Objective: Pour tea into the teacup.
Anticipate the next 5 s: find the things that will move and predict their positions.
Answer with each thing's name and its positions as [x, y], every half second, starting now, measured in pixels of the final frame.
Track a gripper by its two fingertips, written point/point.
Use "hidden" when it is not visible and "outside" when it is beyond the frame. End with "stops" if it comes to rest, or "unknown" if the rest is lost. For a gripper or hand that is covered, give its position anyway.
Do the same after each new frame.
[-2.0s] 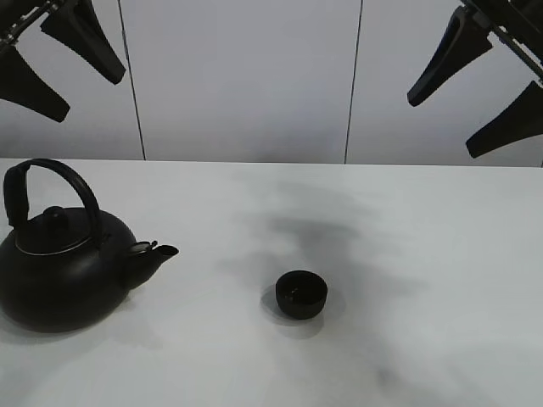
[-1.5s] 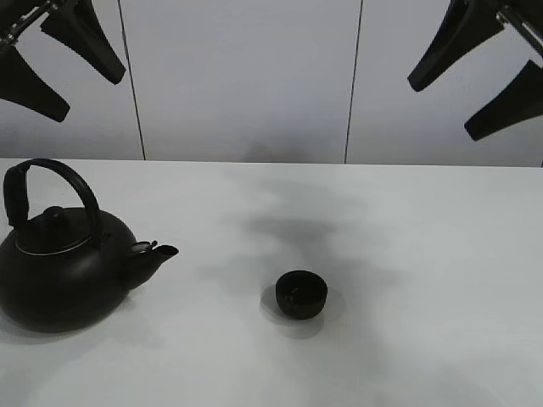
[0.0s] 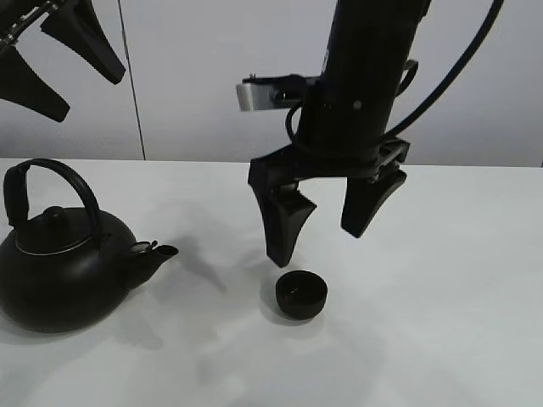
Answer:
small black teacup: [301, 295] [301, 295] [301, 295] [300, 287] [285, 249] [240, 231] [222, 264] [219, 278] stops
right gripper: [280, 264]/[351, 233] [271, 298]/[342, 266] [272, 318]/[334, 288] [281, 307]/[326, 287] [262, 267]/[310, 250] [216, 249]/[265, 233] [199, 282]/[248, 268] [196, 295]/[245, 282] [196, 292]/[249, 276] [236, 256]/[288, 241] [328, 182]/[375, 172]

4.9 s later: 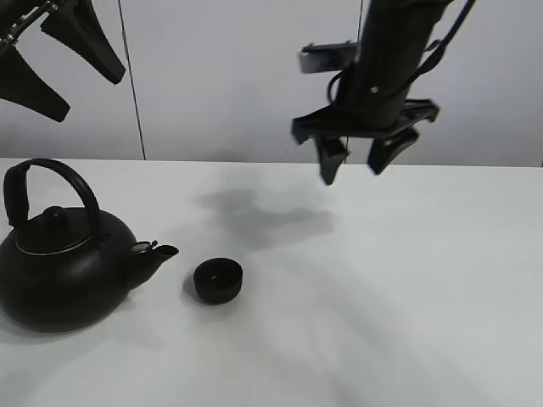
left gripper: [120, 78]/[65, 115] [120, 78]/[65, 115] [120, 78]/[65, 115] [120, 78]/[65, 115] [120, 78]/[65, 115] [120, 78]/[65, 115] [120, 78]/[65, 115] [121, 72]/[67, 109] [103, 33]/[47, 62] outside outside

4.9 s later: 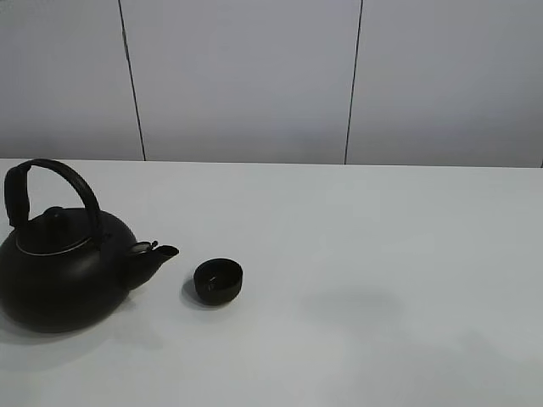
black teapot with arched handle: [72, 257] [72, 257] [72, 257] [72, 257] [70, 256] [62, 252] [76, 226] [110, 200] [110, 210] [103, 215] [101, 218]
left gripper: outside [16, 143]/[1, 159] [22, 170]/[7, 185] [30, 195]/[15, 212] [37, 190]/[21, 214] [36, 181]/[16, 208] [48, 153]/[27, 176] [78, 130]/[65, 150] [84, 141]/[81, 169] [81, 147]/[83, 178] [81, 149]/[81, 187]

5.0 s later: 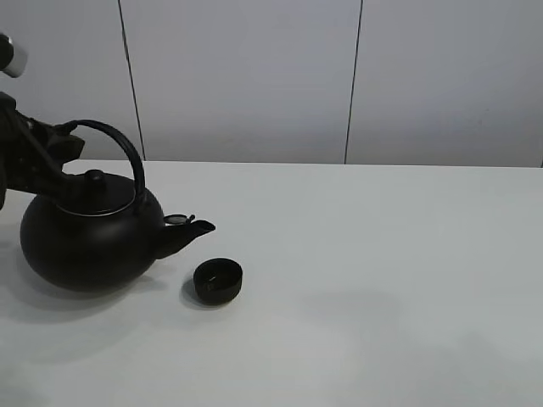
black teapot with arched handle: [101, 218] [97, 220] [97, 220] [101, 218] [97, 217] [96, 216] [102, 214] [99, 219] [87, 232] [76, 244] [71, 250]
left gripper: [81, 149]/[81, 187] [81, 150]/[71, 193] [81, 150]/[71, 193] [86, 148]/[76, 190] [86, 147]/[74, 194] [87, 147]/[73, 196] [87, 145]/[80, 185] [76, 152]/[76, 186] [58, 165]/[60, 198] [41, 178]/[44, 211] outside

